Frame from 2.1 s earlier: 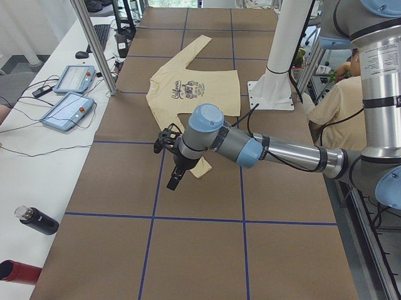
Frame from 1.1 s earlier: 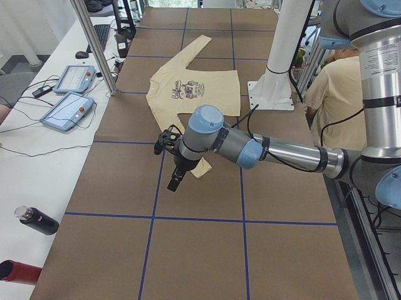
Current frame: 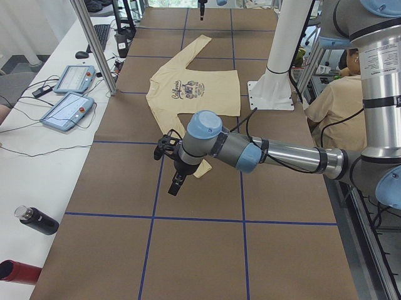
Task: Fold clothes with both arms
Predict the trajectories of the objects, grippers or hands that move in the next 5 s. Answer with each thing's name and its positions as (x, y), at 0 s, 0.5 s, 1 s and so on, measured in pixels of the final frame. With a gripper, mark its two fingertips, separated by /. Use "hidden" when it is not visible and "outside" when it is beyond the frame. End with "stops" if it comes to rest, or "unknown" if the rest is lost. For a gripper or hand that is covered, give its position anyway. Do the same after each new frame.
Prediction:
robot's left gripper: (172, 193)/(181, 173) (174, 194)/(183, 174) (174, 193)/(183, 174) (174, 192)/(183, 173) (174, 192)/(183, 172) (174, 192)/(183, 172) (174, 192)/(183, 172) (174, 191)/(183, 172) (174, 191)/(184, 171) (175, 187)/(184, 167) (175, 185)/(185, 166)
robot's right gripper: (202, 20)/(202, 16) (201, 29)/(203, 25) (198, 31)/(200, 27) (198, 34)/(199, 30) (200, 35)/(201, 32) (201, 36)/(202, 33) (202, 36)/(203, 34) (202, 36)/(203, 35) (202, 36)/(202, 35) (194, 34)/(194, 34) (175, 46)/(175, 46)

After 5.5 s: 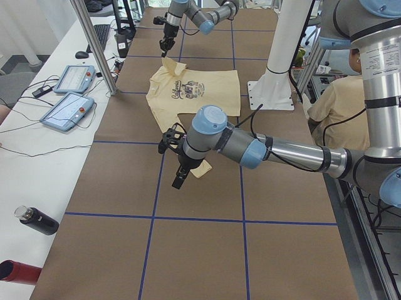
robot's left gripper: (175, 186)/(185, 167) (175, 184)/(185, 165) (177, 181)/(187, 162) (183, 174)/(191, 155) (194, 169)/(200, 152) (195, 179)/(201, 161) (198, 182)/(202, 164) (197, 180)/(200, 164) (197, 177)/(201, 163) (199, 179)/(201, 167) (199, 177)/(201, 168)
robot's right gripper: (163, 59)/(163, 59) (164, 84)/(164, 84) (159, 99)/(162, 97) (154, 94)/(162, 91) (160, 82)/(169, 80) (167, 78)/(175, 75) (174, 64)/(181, 62) (176, 61)/(183, 59) (178, 59)/(184, 57) stops

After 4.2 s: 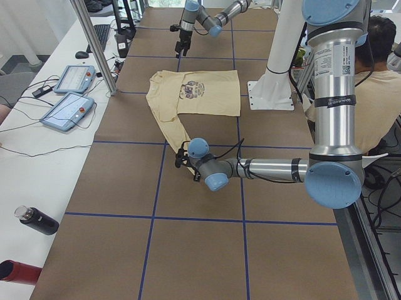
yellow long-sleeve printed shirt: (190, 102) (190, 102) (190, 102) (190, 102) (190, 102) (190, 100) (190, 98) (190, 95) stops
robot's left gripper: (198, 178)/(201, 165) (199, 178)/(201, 167) (199, 177)/(201, 169) (200, 175)/(200, 173) (200, 169)/(200, 169) (192, 142)/(192, 141) (171, 95)/(171, 95) (159, 66)/(159, 66) (161, 54)/(161, 54) (165, 52)/(165, 52) (168, 52)/(167, 51)
robot's right gripper: (178, 58)/(184, 56) (178, 58)/(185, 56) (178, 58)/(185, 56) (178, 58)/(185, 56) (179, 57)/(185, 55) (181, 52)/(187, 50) (182, 45)/(187, 42) (185, 42)/(189, 38) stops

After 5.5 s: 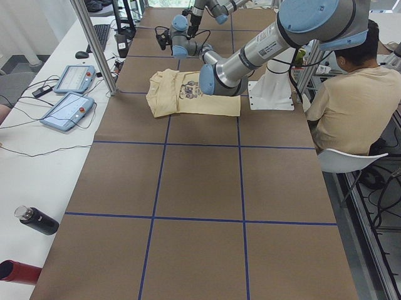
robot's left gripper: (172, 54)/(167, 43) (180, 57)/(174, 44) (188, 72)/(184, 57) (188, 79)/(184, 64) (187, 80)/(184, 65) (187, 81)/(183, 67) (187, 82)/(183, 67) (190, 81)/(186, 67) (218, 91)/(213, 79) (232, 107)/(227, 96) (237, 115)/(232, 105)
robot's right gripper: (189, 41)/(193, 38) (195, 50)/(202, 49) (213, 63)/(221, 62) (231, 71)/(238, 69) (232, 71)/(239, 69) (233, 72)/(238, 70) (235, 71)/(235, 71) (235, 70)/(235, 70) stops

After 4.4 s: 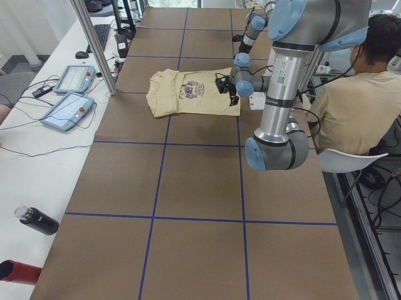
robot's left gripper: (231, 105)/(225, 94) (236, 114)/(231, 103) (238, 118)/(234, 109) (239, 118)/(236, 112) (240, 118)/(237, 112) (240, 116)/(238, 113) (240, 113)/(239, 113) (244, 104)/(244, 104) (248, 99)/(248, 98) (246, 96)/(246, 96) (223, 94)/(223, 94)
robot's right gripper: (235, 68)/(235, 68) (235, 68)/(235, 68) (235, 68)/(235, 68) (235, 68)/(236, 68) (235, 68)/(236, 68) (236, 68)/(236, 68) (236, 68)/(236, 68) (237, 65)/(238, 65) (245, 62)/(246, 62) (243, 59)/(243, 59) (225, 55)/(225, 55)

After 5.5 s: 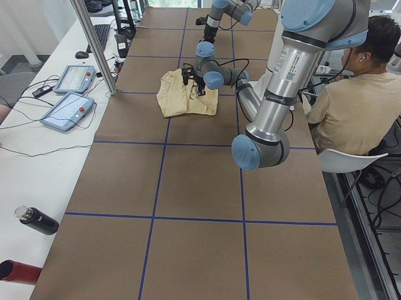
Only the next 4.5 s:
robot's left gripper: (199, 95)/(199, 95) (181, 100)/(181, 100) (169, 105)/(169, 105) (160, 108)/(160, 108) (158, 110)/(158, 110) (156, 111)/(156, 106) (157, 108)/(157, 102) (160, 108)/(160, 102) stops
robot's right gripper: (203, 54)/(203, 54) (182, 55)/(182, 55) (169, 65)/(170, 65) (167, 69)/(168, 69) (167, 70)/(168, 70) (163, 69)/(169, 67) (174, 60)/(183, 59) (184, 59)/(194, 61) (192, 67)/(202, 69) (196, 71)/(206, 71)

